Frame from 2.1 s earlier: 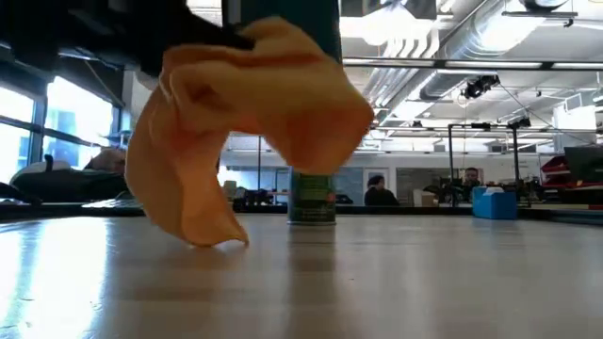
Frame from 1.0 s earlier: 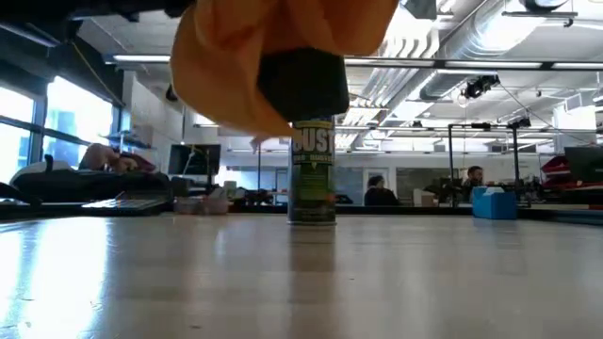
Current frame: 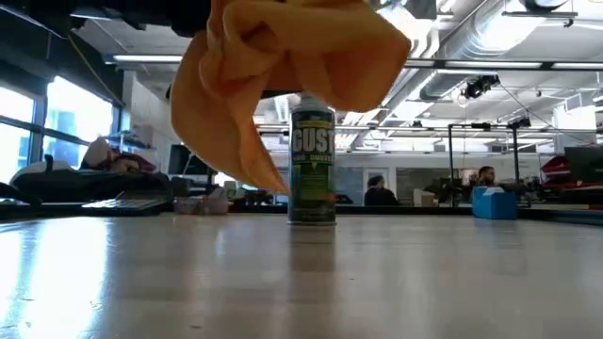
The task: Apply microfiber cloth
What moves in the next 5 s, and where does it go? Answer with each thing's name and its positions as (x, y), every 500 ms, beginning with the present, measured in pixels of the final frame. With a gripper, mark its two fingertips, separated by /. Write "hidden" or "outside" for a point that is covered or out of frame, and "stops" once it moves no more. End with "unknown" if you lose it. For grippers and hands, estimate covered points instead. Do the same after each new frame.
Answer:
orange microfiber cloth: (275, 68) (279, 112) (290, 84) (306, 8) (309, 6) (328, 58) (344, 105) (293, 63) (239, 18) (230, 54) (221, 89)
teal tablet: (292, 19) (293, 15) (293, 17) (290, 21) (287, 17) (306, 14) (316, 14) (314, 20) (312, 26) (328, 22) (344, 19)
left gripper: outside (300, 64)/(295, 68) outside outside outside (318, 0)/(315, 3) (349, 35)/(344, 39) outside outside outside outside

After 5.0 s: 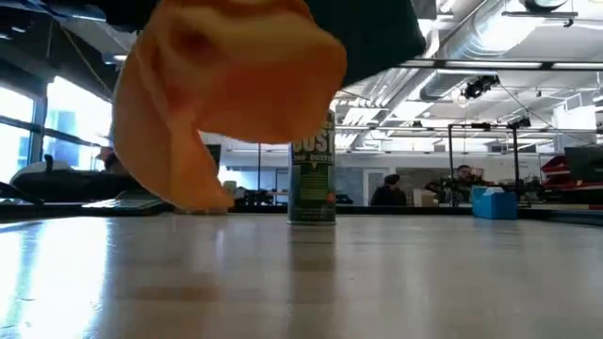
orange microfiber cloth: (221, 89) (170, 218) (170, 218) (170, 218) (170, 218) (170, 218) (170, 218) (170, 218) (170, 218) (176, 218) (200, 198)
teal tablet: (344, 19) (347, 26) (356, 14) (332, 5) (320, 3) (309, 7) (296, 11) (226, 34) (161, 52) (145, 80) (151, 82)
right gripper: outside outside outside outside outside outside outside outside outside (239, 203)/(248, 200) (277, 222)/(281, 218)

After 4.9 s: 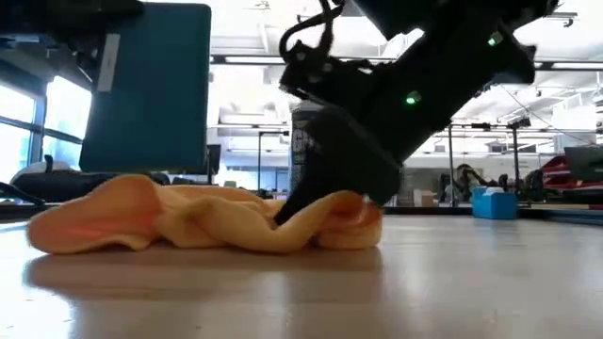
orange microfiber cloth: (204, 217) (188, 123) (173, 30) (155, 39) (118, 25) (108, 3) hidden hidden (110, 2) (155, 13) (164, 18)
teal tablet: (149, 87) (157, 64) (166, 40) (146, 27) (138, 16) (153, 24) (118, 8) (82, 15) (67, 20) (80, 21) (76, 14)

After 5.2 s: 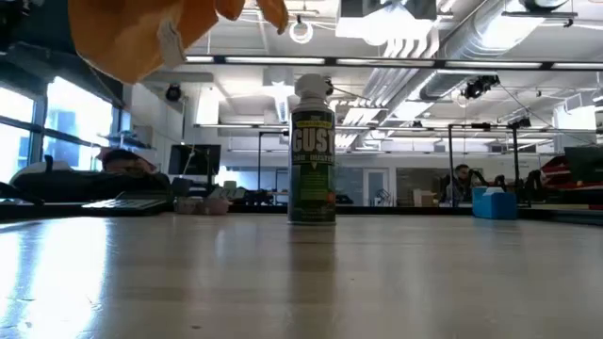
orange microfiber cloth: (160, 14) (170, 33) (185, 38) (145, 28) (144, 33) (162, 27) (193, 5) (217, 5) (261, 31) (310, 63) (337, 125)
teal tablet: (71, 9) hidden hidden hidden hidden hidden hidden (118, 57) (137, 86) (160, 124) (176, 156)

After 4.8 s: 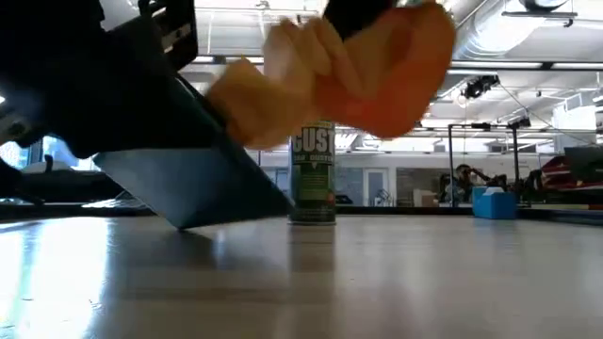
orange microfiber cloth: (339, 83) (324, 172) (301, 185) (308, 192) (306, 194) (276, 194) (223, 196) (192, 198) (194, 200) (195, 202) (189, 202)
teal tablet: (174, 146) (172, 173) (155, 195) (146, 224) (143, 241) (148, 241) (158, 241) (167, 241) (172, 241) (177, 240) (171, 244)
left gripper: (215, 141)/(226, 126) (146, 152)/(189, 136) (116, 178)/(186, 160) (113, 158)/(180, 140) (83, 173)/(127, 162) (48, 205)/(79, 200) (44, 203)/(80, 200) (45, 206)/(82, 204) (50, 215)/(86, 213) (56, 224)/(91, 222) (53, 228)/(86, 225)
right gripper: (328, 45)/(320, 41) (275, 142)/(265, 138) (252, 162)/(241, 159) (267, 179)/(255, 174) (263, 184)/(253, 180) (228, 182)/(221, 179) (177, 188)/(177, 184) (149, 192)/(153, 188) (155, 194)/(159, 190) (162, 195)/(165, 191) (149, 196)/(153, 193)

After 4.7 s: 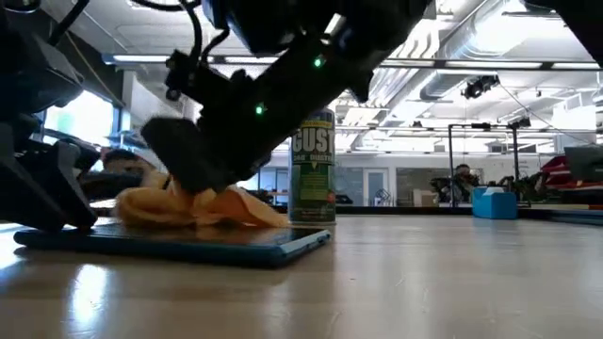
orange microfiber cloth: (196, 202) (184, 201) (171, 200) (136, 202) (132, 200) (128, 200) (133, 199) (136, 192) (155, 196) (311, 234) (234, 205)
teal tablet: (179, 240) (165, 246) (151, 252) (130, 259) (141, 256) (142, 257) (147, 258) (149, 256) (134, 261) (151, 258) (148, 257)
left gripper: (58, 228)/(92, 225) (49, 228)/(82, 225) (40, 229)/(72, 224) (24, 231)/(57, 226) (24, 232)/(57, 227) (29, 231)/(61, 227) (41, 229)/(74, 226) (59, 227)/(89, 224) stops
right gripper: (164, 196)/(168, 192) (139, 196)/(143, 193) (114, 197)/(119, 194) (67, 191)/(63, 187) (82, 191)/(78, 187) (75, 191)/(71, 187) (89, 194)/(86, 190) (127, 185)/(130, 181) (140, 191)/(139, 188) (287, 227)/(261, 203) (208, 191)/(195, 181)

